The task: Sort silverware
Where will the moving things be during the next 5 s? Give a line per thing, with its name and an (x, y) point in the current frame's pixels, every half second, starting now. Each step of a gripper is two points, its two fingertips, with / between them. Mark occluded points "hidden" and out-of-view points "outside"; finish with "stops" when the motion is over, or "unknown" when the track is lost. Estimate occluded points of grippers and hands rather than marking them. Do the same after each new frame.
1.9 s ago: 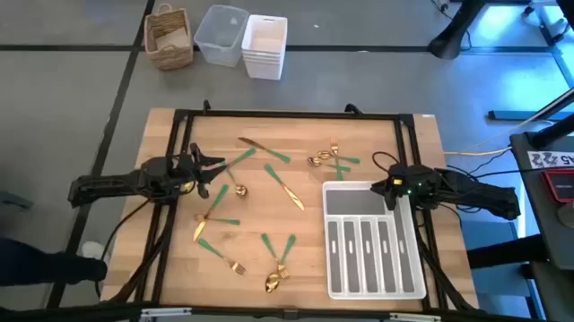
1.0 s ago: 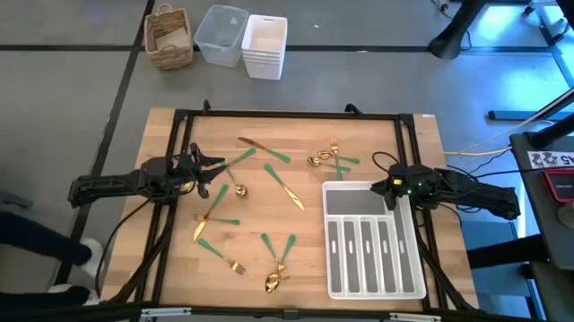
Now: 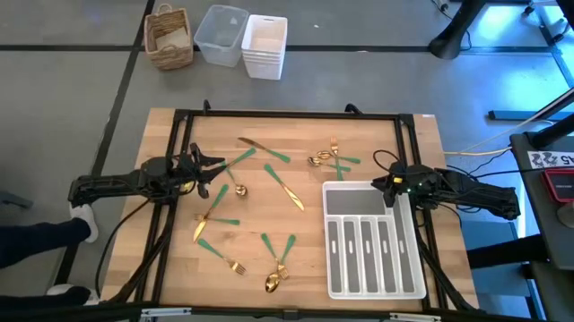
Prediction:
green-handled gold fork: (222, 257) (222, 257) (222, 257) (222, 257) (222, 257) (222, 257) (222, 257) (222, 256) (222, 255) (227, 251) (262, 227)
robot's left gripper: (225, 160)/(226, 166) (215, 148)/(215, 153) (213, 148)/(213, 153) (227, 163)/(226, 169) (225, 215)/(222, 221) (220, 247)/(215, 253) (227, 255)/(223, 261) (226, 254)/(222, 260) (226, 255)/(225, 256) (231, 255)/(230, 255) (272, 227)/(272, 227)
robot's right gripper: (371, 183)/(373, 180) (371, 184)/(373, 181) (367, 166)/(368, 164) (391, 130)/(393, 129) (383, 137)/(383, 136) (375, 140)/(377, 138) (373, 143)/(374, 141) stops

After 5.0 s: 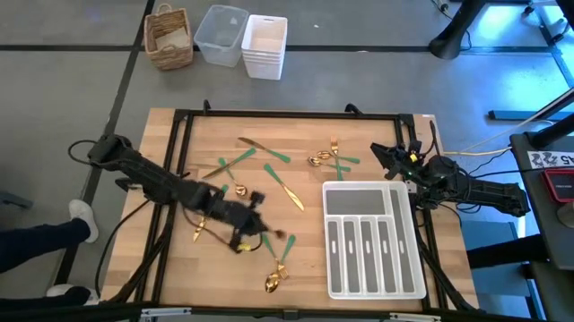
green-handled gold fork: (262, 227) (293, 236) (323, 245) (334, 250) stops
robot's left gripper: (272, 227)/(272, 227) (333, 218)/(333, 218) (341, 252)/(341, 252) (336, 258)/(336, 258) (337, 253)/(336, 253) (341, 251)/(337, 252) (348, 224)/(346, 226) (304, 218)/(304, 219) (275, 241)/(275, 242) (277, 257)/(276, 258) (278, 255)/(273, 260)

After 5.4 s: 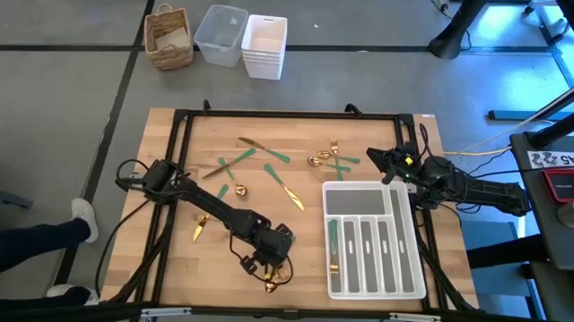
green-handled gold fork: (274, 256) (274, 256) (273, 255) (281, 252) (314, 240) (333, 241) (334, 251) stops
robot's left gripper: (278, 256)/(274, 260) (279, 253)/(275, 258) (279, 255)/(277, 257) (283, 252)/(283, 252) (327, 230)/(326, 231) (346, 245)/(346, 246) (337, 251)/(337, 251) (337, 250)/(336, 251) (337, 251)/(336, 252) (341, 250)/(337, 254) (331, 219)/(330, 226)

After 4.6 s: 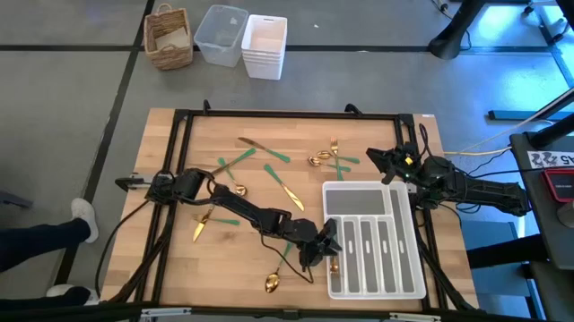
green-handled gold fork: (217, 220) (217, 220) (217, 220) (217, 220) (217, 220) (217, 220) (217, 219) (220, 217) (234, 215) (249, 214) (260, 212)
robot's left gripper: (343, 249)/(339, 253) (320, 216)/(319, 222) (235, 212)/(235, 218) (218, 214)/(219, 220) (215, 217)/(215, 222) (214, 217)/(213, 222) (212, 216)/(212, 221) (213, 219)/(213, 219) (226, 224)/(226, 224) (249, 225)/(249, 225) (263, 213)/(263, 213)
robot's right gripper: (367, 151)/(368, 149) (365, 157)/(365, 155) (364, 158)/(365, 155) (364, 158)/(365, 155) (365, 157)/(365, 154) (365, 156)/(365, 154) (365, 156)/(365, 154) (365, 156)/(365, 154) (365, 156)/(366, 154) (361, 140)/(364, 138) (338, 154)/(341, 151)

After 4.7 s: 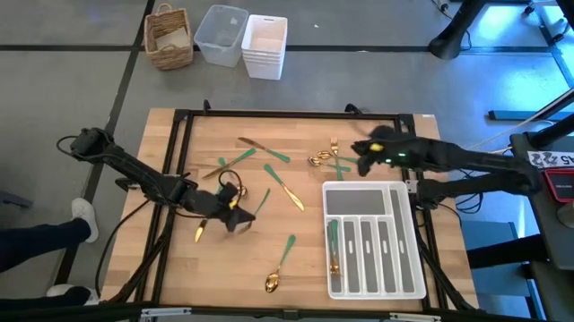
green-handled gold fork: (255, 213) (263, 212) (271, 211) (273, 211) (281, 214) (295, 219) (330, 232) (332, 248) stops
robot's left gripper: (256, 218)/(256, 218) (267, 215)/(267, 215) (274, 218)/(274, 218) (274, 218)/(274, 218) (274, 218)/(274, 218) (291, 223)/(291, 223) (334, 238)/(334, 238) (332, 260)/(332, 260) (333, 250)/(333, 250) (332, 250)/(336, 249) (333, 276)/(336, 277)
robot's right gripper: (349, 147)/(352, 144) (338, 152)/(341, 150) (335, 157)/(338, 155) (336, 150)/(340, 149) (335, 149)/(339, 148) (334, 150)/(338, 149) (334, 152)/(338, 151) stops

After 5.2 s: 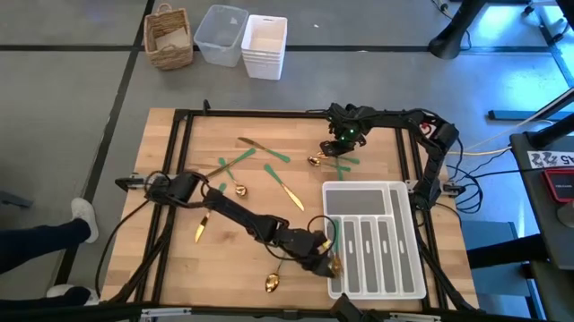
green-handled gold fork: (337, 159) (337, 159) (341, 160) (340, 152) (340, 144) (340, 183) (339, 227) (337, 244) (336, 249) stops
robot's left gripper: (331, 275)/(334, 277) (273, 236)/(277, 241) (254, 204)/(258, 209) (255, 201)/(258, 207) (233, 190)/(236, 196) (227, 191)/(230, 196) (247, 201)/(250, 205) stops
robot's right gripper: (333, 155)/(337, 155) (335, 155)/(338, 155) (337, 154)/(337, 154) (333, 141)/(333, 141) (330, 139)/(330, 139) (325, 188)/(325, 188) (328, 228)/(328, 228) (334, 252)/(334, 252) (335, 259)/(334, 259) (333, 258)/(329, 256) (330, 248)/(326, 246)

